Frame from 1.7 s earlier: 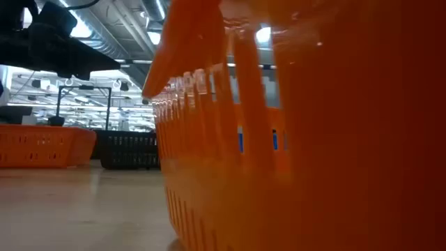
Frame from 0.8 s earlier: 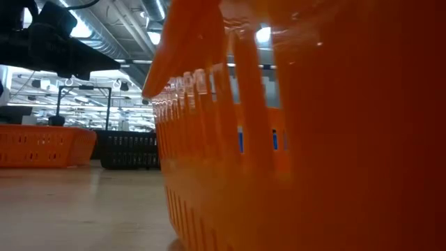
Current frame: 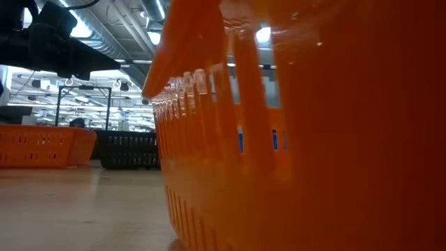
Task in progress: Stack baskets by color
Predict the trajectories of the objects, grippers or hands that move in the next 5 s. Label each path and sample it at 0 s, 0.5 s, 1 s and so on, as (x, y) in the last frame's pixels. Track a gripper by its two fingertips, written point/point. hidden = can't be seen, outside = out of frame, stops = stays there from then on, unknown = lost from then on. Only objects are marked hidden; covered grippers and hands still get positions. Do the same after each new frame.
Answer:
robot's left gripper: (118, 64)/(118, 64) (118, 64)/(118, 64) (119, 60)/(119, 60) (131, 11)/(131, 11) (116, 34)/(116, 34) (109, 24)/(109, 24) (114, 30)/(114, 26) (132, 52)/(132, 48) (137, 81)/(138, 83) (125, 100)/(130, 101) (126, 125)/(131, 126)
robot's right gripper: (368, 51)/(367, 52) (368, 51)/(367, 52) (368, 51)/(367, 51) (369, 41)/(368, 41) (375, 25)/(374, 26) (375, 24)/(374, 25) (375, 24)/(374, 25) (376, 16)/(375, 17) (367, 7)/(367, 9) (369, 2)/(368, 4) (369, 1)/(368, 3)

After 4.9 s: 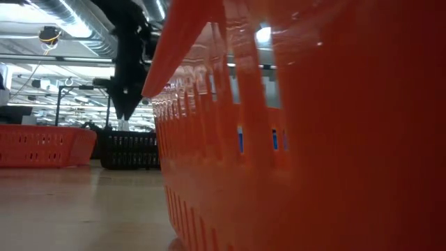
black slotted basket: (134, 149) (134, 149) (134, 149) (134, 149) (134, 149) (134, 149) (132, 149) (126, 149) stops
black slotted basket: (117, 145) (117, 145) (117, 145) (117, 145) (119, 138) (129, 104) (131, 90) (122, 106) (120, 124) (125, 135) (125, 145)
robot's left gripper: (123, 120)/(128, 121) (127, 136)/(132, 138) (127, 137)/(131, 139) (126, 149)/(131, 151) (127, 146)/(127, 146) (141, 89)/(141, 89) (169, 88)/(169, 88) (151, 116)/(151, 116) (149, 118)/(150, 117) (161, 98)/(162, 96) (167, 25)/(168, 21)
robot's right gripper: (369, 1)/(368, 3) (369, 1)/(368, 3) (369, 0)/(368, 2) outside outside outside outside outside outside outside (363, 3)/(362, 4)

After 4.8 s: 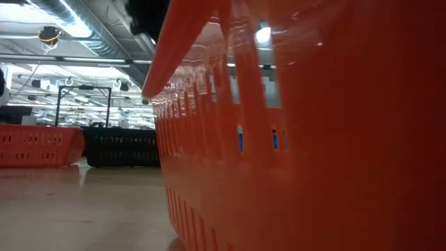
black slotted basket: hidden hidden hidden hidden hidden hidden hidden hidden (262, 77) (256, 68) (256, 68)
robot's left gripper: (171, 52)/(172, 49) (158, 3)/outside outside (154, 0)/outside (154, 0)/outside (154, 0)/outside (148, 6)/(149, 1) (122, 46)/(123, 43) (108, 102)/(110, 99) (120, 133)/(122, 134) (155, 141)/(157, 142)
robot's right gripper: outside (352, 9)/(352, 11) (327, 9)/(327, 10) (315, 39)/(318, 51) (324, 117)/(329, 122) (327, 149)/(331, 151) (324, 166)/(325, 166) (317, 124)/(317, 124) (240, 60)/(240, 60) (236, 60)/(236, 60) (235, 60)/(235, 60)

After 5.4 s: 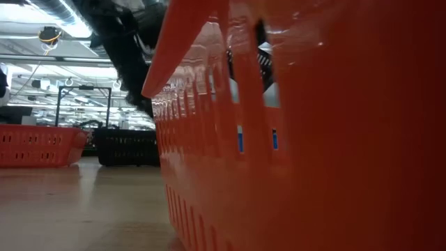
black slotted basket: (135, 148) (135, 148) (135, 148) (135, 148) (157, 148) (185, 149) stops
black slotted basket: (135, 146) (135, 146) (135, 146) (135, 146) (157, 146) (185, 147) stops
black slotted basket: (255, 69) (217, 63) (168, 38) (163, 85) (173, 111) (185, 132) (185, 137) (184, 141) (184, 145) stops
robot's left gripper: (169, 129)/(171, 130) (140, 61)/(142, 60) (124, 26)/(125, 23) (124, 26)/(125, 23) (123, 27)/(124, 24) (122, 27)/(124, 24) (98, 46)/(99, 43) (65, 48)/(67, 42) (53, 80)/(55, 78) (57, 119)/(56, 119) (49, 145)/(48, 146)
robot's right gripper: (235, 59)/(235, 59) (214, 43)/(214, 43) (161, 54)/(161, 54) (151, 97)/(151, 97) (178, 126)/(178, 126) (184, 130)/(183, 130) (183, 68)/(182, 72) outside outside outside outside

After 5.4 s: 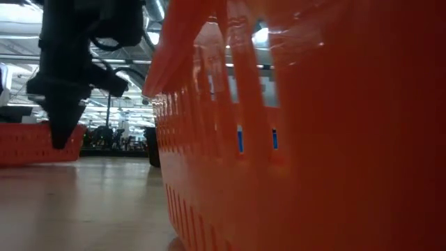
orange slotted basket: (33, 144) (106, 122) (179, 99) hidden hidden hidden hidden hidden hidden hidden hidden
robot's left gripper: (59, 147)/(59, 147) (130, 90)/(130, 90) (208, 81)/(208, 81) (228, 116)/(228, 116) (212, 126)/(212, 126) (203, 127)/(203, 127) (202, 125)/(201, 126) (195, 116)/(195, 117) (185, 37)/(185, 35) outside outside
robot's right gripper: outside (255, 11)/(257, 16) (273, 11)/(277, 13) (275, 12)/(278, 13) (275, 12)/(278, 13) (275, 12)/(278, 13) (275, 12)/(278, 13) (273, 10)/(275, 12) outside outside (362, 0)/(334, 24)

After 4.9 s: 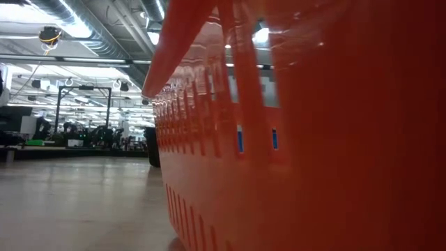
orange slotted basket: (304, 127) (304, 127) (304, 127) (316, 117) (312, 113) (279, 102) (232, 87) (196, 83) (198, 118) (197, 127) hidden
robot's left gripper: outside outside outside outside outside outside (134, 5)/(135, 4) (135, 16)/(136, 17) (133, 23)/(135, 23) (132, 25)/(134, 25) (130, 26)/(132, 26)
robot's right gripper: outside/(331, 14) (330, 57)/(300, 71) (336, 117)/(305, 124) (356, 143)/(322, 149) (338, 144)/(335, 145) (274, 81)/(273, 81) (224, 46)/(224, 46) (217, 83)/(217, 83) (214, 113)/(214, 113) (218, 125)/(219, 125) (218, 117)/(220, 118)

